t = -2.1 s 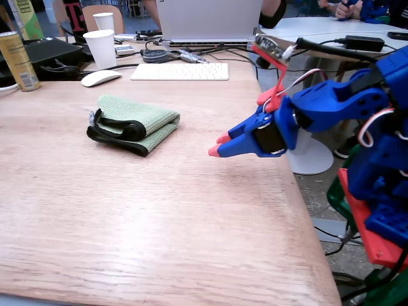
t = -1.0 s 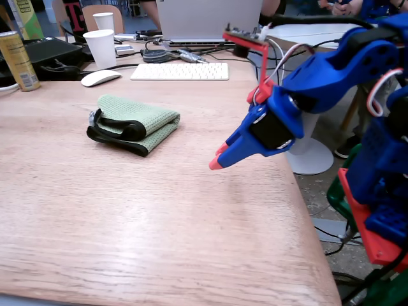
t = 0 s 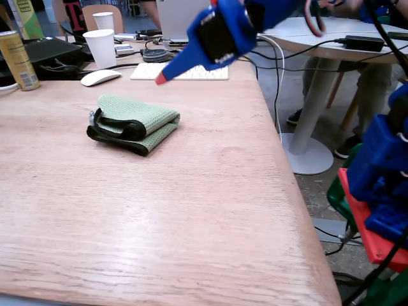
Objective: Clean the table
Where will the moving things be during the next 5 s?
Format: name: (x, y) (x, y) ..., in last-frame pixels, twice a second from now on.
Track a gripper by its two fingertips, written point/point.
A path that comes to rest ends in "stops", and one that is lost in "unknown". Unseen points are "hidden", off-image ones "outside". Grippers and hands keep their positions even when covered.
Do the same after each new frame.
folded green cloth: (134, 124) (134, 124) (134, 124) (134, 124) (135, 124) (137, 124) (138, 125) (153, 127) (168, 130) (163, 168) (158, 205)
blue gripper with red tips: (156, 83)/(161, 79) (139, 62)/(149, 58) (134, 50)/(147, 46) (146, 52)/(157, 48) (147, 72)/(161, 65) (141, 105)/(159, 93) (136, 138)/(158, 121) (161, 138)/(176, 126) (187, 139)/(193, 131) (188, 185)/(191, 174) (189, 232)/(190, 217)

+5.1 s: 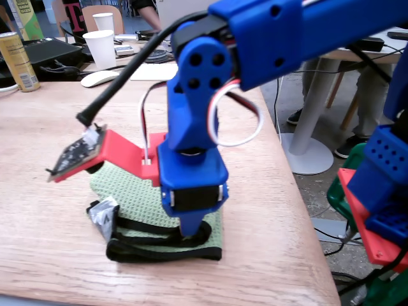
folded green cloth: (157, 213) (141, 181) (136, 160) (181, 173) (228, 154) (232, 129) (204, 118) (160, 115) (165, 108) (181, 100) (196, 127)
blue gripper with red tips: (189, 241)/(189, 226) (172, 194)/(176, 181) (168, 163)/(174, 152) (215, 183)/(217, 172) (262, 159)/(264, 150) (258, 134)/(262, 128) (218, 123)/(223, 118) (163, 123)/(168, 116) (172, 115)/(177, 109) (198, 106)/(202, 102) (213, 126)/(215, 119)

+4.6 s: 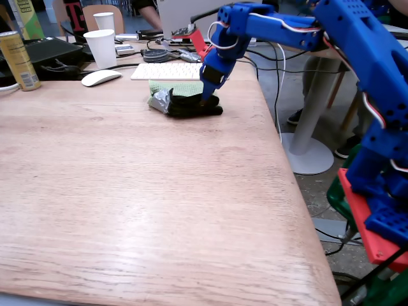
folded green cloth: (184, 99) (200, 134) (215, 169) (228, 197) (234, 193) (239, 190) (244, 188) (246, 196) (246, 195) (246, 197) (246, 200)
blue gripper with red tips: (203, 104)/(207, 100) (215, 131)/(217, 124) (227, 159)/(227, 148) (238, 180)/(236, 167) (243, 177)/(240, 165) (248, 175)/(245, 162) (253, 175)/(249, 159) (261, 188)/(247, 155) (273, 179)/(257, 141) (264, 170)/(254, 144) (249, 163)/(246, 152)

